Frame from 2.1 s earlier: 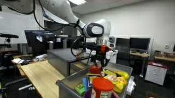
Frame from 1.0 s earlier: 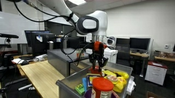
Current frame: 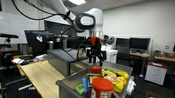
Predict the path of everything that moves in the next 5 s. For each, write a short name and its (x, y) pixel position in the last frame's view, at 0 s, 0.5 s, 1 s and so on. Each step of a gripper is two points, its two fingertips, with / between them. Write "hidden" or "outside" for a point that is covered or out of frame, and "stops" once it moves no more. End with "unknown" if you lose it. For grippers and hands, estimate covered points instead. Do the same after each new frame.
gripper: (101, 66)/(91, 63) (101, 65)/(91, 63) (101, 63)/(91, 61) (101, 63)/(91, 62) (101, 63)/(92, 62) (105, 63)/(95, 62) (103, 65)/(94, 63) (102, 68)/(93, 65) (102, 71)/(94, 67) (102, 72)/(94, 68) (102, 72)/(94, 68)

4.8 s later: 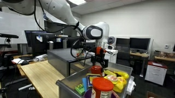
red mug: (97, 71) (97, 70) (98, 66) (98, 62) (96, 56) (94, 51) (90, 48) (87, 44) (84, 41) (79, 42) (77, 41)
gripper: (102, 72)/(94, 69) (103, 72)/(95, 68) (103, 67)/(95, 64) (104, 61)/(95, 58) (101, 55)/(93, 53) (99, 49)/(90, 49) (95, 44)/(86, 46) (92, 40)/(83, 42) (88, 37)/(80, 41) (83, 38)/(76, 41) (81, 37)/(73, 40)

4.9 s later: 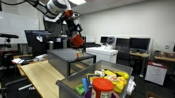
red mug: (77, 41) (76, 40) (78, 41) (77, 44) (76, 47) (74, 49) (73, 49) (73, 49) (71, 48) stops
gripper: (81, 37)/(73, 41) (81, 36)/(73, 39) (83, 38)/(75, 41) (82, 41)/(75, 44) (81, 42)/(74, 44) (82, 41)/(74, 44) (84, 39)/(76, 42) (85, 38)/(77, 41) (85, 39)/(77, 41) (84, 42)/(76, 44) (84, 44)/(75, 46)

